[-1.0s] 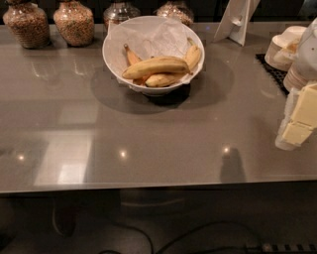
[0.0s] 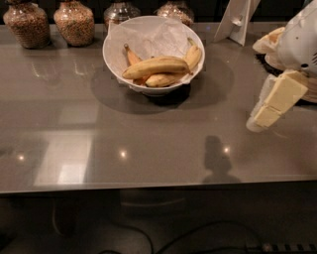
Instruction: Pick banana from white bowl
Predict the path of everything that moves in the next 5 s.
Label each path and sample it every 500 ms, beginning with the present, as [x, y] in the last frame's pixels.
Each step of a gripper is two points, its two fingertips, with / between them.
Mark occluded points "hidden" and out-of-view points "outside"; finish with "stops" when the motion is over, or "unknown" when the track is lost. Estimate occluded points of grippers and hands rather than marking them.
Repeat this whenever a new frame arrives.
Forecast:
robot gripper: [253, 128]/[254, 48] [219, 105]/[225, 29] [186, 83]/[196, 11] [183, 83]/[193, 11] [175, 82]/[185, 10] [169, 78]/[176, 24] [163, 74]/[166, 37] [165, 76]/[168, 39] [167, 77]/[170, 42] [172, 78]/[174, 47] [173, 76]/[174, 50]

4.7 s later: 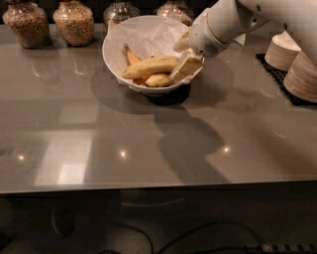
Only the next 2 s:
long yellow banana: [156, 67] [156, 66] [156, 65] [158, 59] [163, 50]
robot gripper: [173, 79]/[175, 49] [173, 75]/[174, 51] [173, 71]/[173, 54] [173, 65]/[175, 46] [177, 54]/[180, 33]

